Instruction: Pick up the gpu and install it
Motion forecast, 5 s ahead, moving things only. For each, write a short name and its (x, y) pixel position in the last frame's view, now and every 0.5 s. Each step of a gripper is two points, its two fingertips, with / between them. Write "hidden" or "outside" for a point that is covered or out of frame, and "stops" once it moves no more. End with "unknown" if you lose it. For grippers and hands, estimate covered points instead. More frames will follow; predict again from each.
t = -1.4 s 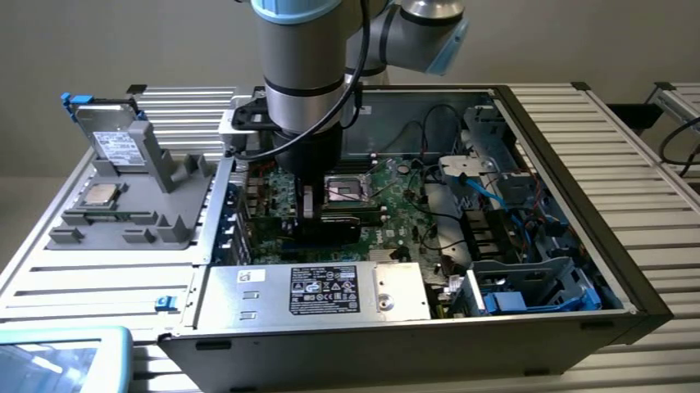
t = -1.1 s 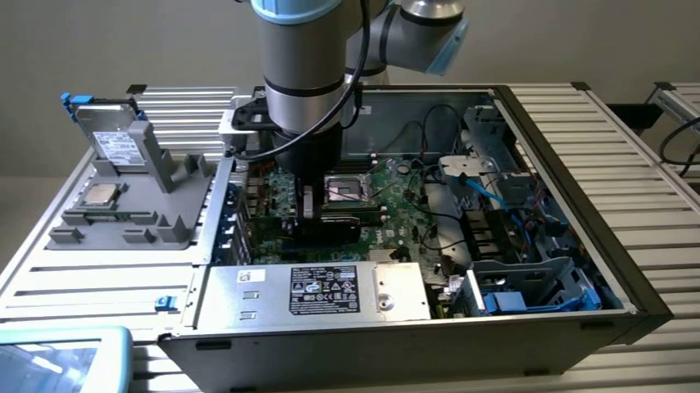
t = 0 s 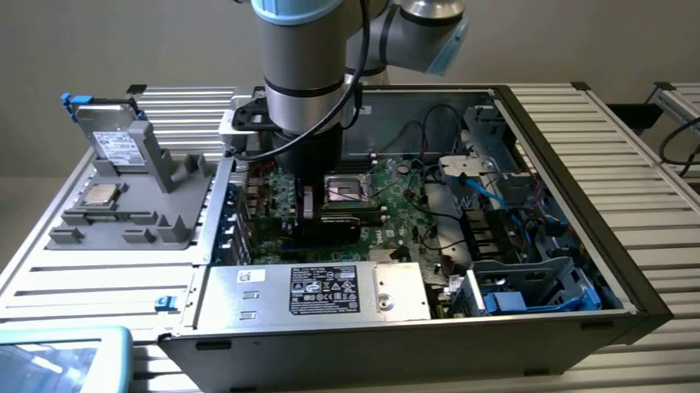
gripper: (313, 223)/(312, 233) (313, 223)/(313, 233) (313, 223)/(312, 233) (313, 223)/(312, 234) (313, 217)/(312, 238) (312, 212)/(312, 234) (312, 210)/(312, 231) (312, 207)/(311, 228) (312, 210)/(311, 223) (311, 215)/(311, 217) (311, 216)/(311, 217)

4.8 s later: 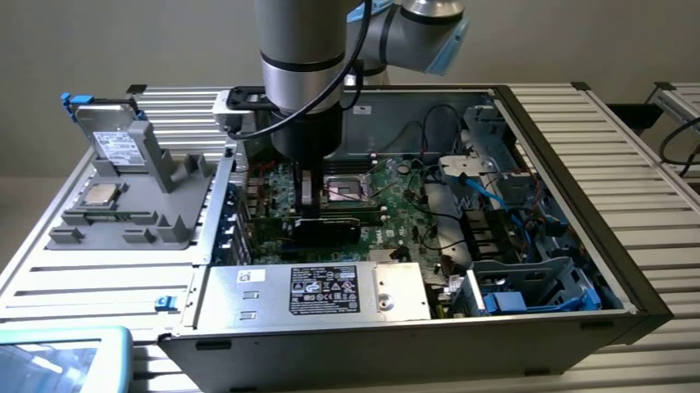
gripper: (311, 216)/(311, 217) (311, 216)/(311, 217) (311, 216)/(311, 217) (309, 216)/(309, 217) (302, 216)/(302, 217) (293, 216)/(293, 217) (288, 217)/(288, 218) stops

